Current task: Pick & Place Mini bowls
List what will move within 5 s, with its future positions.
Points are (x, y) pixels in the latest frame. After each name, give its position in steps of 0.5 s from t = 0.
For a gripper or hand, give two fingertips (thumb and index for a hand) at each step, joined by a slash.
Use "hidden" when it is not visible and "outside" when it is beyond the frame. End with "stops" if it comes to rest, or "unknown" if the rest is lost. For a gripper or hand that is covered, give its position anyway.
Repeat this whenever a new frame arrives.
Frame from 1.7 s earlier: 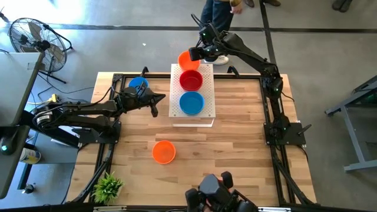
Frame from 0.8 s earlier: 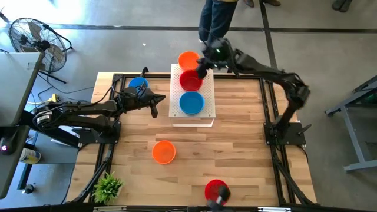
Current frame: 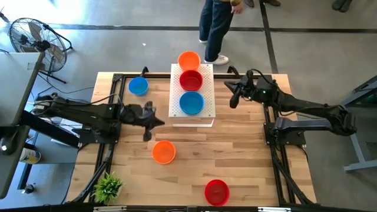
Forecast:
orange mini bowl: (164, 152) (164, 152) (164, 152) (164, 152) (164, 151) (160, 148) (153, 134) (149, 100) (160, 76) (176, 56) (182, 53)
robot's left gripper: (165, 122)/(165, 123) (157, 139)/(157, 139) (158, 146)/(158, 151) (157, 155)/(155, 162) (160, 157)/(158, 162) (158, 157)/(157, 160) (152, 149)/(152, 149) (152, 113)/(152, 113) (159, 79)/(159, 79) (177, 68)/(177, 68) (189, 66)/(189, 66)
robot's right gripper: (224, 83)/(224, 83) (223, 91)/(223, 91) (222, 93)/(222, 93) stops

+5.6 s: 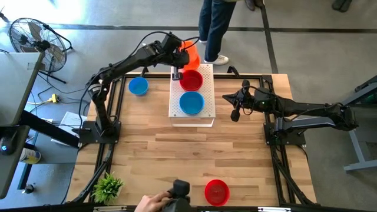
orange mini bowl: (186, 52) (187, 56) (187, 58) stops
red mini bowl: (217, 193) (217, 193) (217, 193) (217, 193) (217, 193) (217, 193) (217, 193) (217, 193) (217, 190) (220, 180) (222, 170)
robot's left gripper: (188, 64)/(188, 64) (189, 66)/(189, 66) (188, 65)/(188, 66) (189, 63)/(189, 69) (189, 67)/(189, 67) (180, 71)/(180, 71) (171, 90)/(171, 90) (166, 98)/(166, 98) stops
robot's right gripper: (222, 96)/(222, 96) (222, 96)/(222, 96) (222, 97)/(222, 97) (222, 97)/(222, 97) (223, 97)/(223, 97) (223, 98)/(223, 98) (222, 112)/(222, 111) (223, 146)/(224, 144) (220, 180)/(221, 173) (218, 184)/(219, 181) (224, 161)/(224, 161)

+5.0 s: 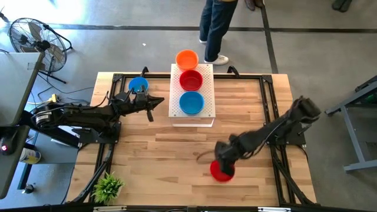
red mini bowl: (222, 170) (227, 143) (232, 116) (234, 106) (235, 108) (233, 107) (236, 100) (230, 89) (197, 72) (191, 76) (191, 77)
robot's right gripper: (224, 161)/(224, 161) (238, 117)/(238, 117) (241, 104)/(241, 104) (239, 100)/(243, 97) (232, 114)/(235, 108) (228, 118)/(230, 113) (231, 115)/(231, 114) (229, 97)/(229, 97) (195, 82)/(195, 82) (192, 86)/(192, 85) (192, 88)/(192, 85)

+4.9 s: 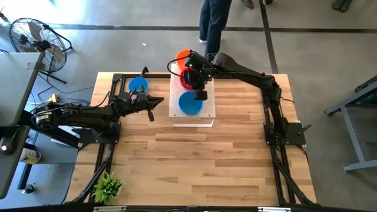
blue mini bowl: (138, 87) (138, 87) (138, 87) (138, 87) (138, 87) (138, 87) hidden (146, 105) (148, 111) stops
robot's left gripper: (164, 99)/(164, 99) (164, 99)/(164, 99) (164, 100)/(164, 100) (158, 90)/(158, 90) (145, 88)/(145, 88) (144, 91)/(148, 95) (146, 95)/(147, 96) (153, 114)/(153, 114) (152, 115)/(155, 118) (142, 102)/(145, 105) (140, 103)/(143, 106)
robot's right gripper: (192, 87)/(192, 84) (194, 92)/(193, 91) (196, 93)/(196, 93) (217, 99)/(217, 99) (224, 102)/(224, 102) stops

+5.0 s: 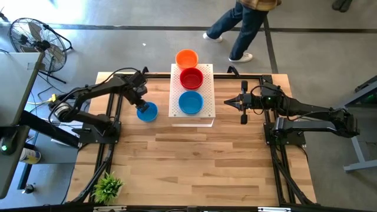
blue mini bowl: (147, 112) (147, 106) (157, 93) (180, 90) (189, 94) (190, 98) stops
robot's left gripper: (140, 103)/(143, 106) (143, 106)/(143, 106) (148, 83)/(148, 83) (175, 85)/(175, 85) (183, 87)/(183, 87) (183, 90)/(183, 91) (179, 86)/(182, 89) (184, 95)/(184, 95) (167, 103)/(167, 103) (154, 107)/(154, 107) (149, 114)/(149, 114)
robot's right gripper: (224, 102)/(224, 102) (224, 102)/(224, 102) (224, 102)/(224, 102) (224, 102)/(224, 102) (224, 103)/(224, 103) (224, 103)/(224, 103) (224, 104)/(224, 104) (225, 107)/(225, 107) (236, 103)/(236, 103) (239, 106)/(239, 106) (239, 106)/(239, 106)

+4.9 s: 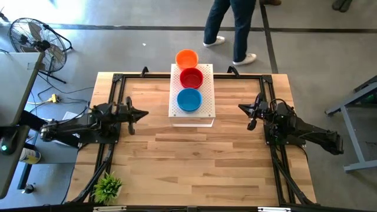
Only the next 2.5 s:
hand on the left: outside outside outside outside (0, 150)/(6, 146) (1, 139)/(10, 136)

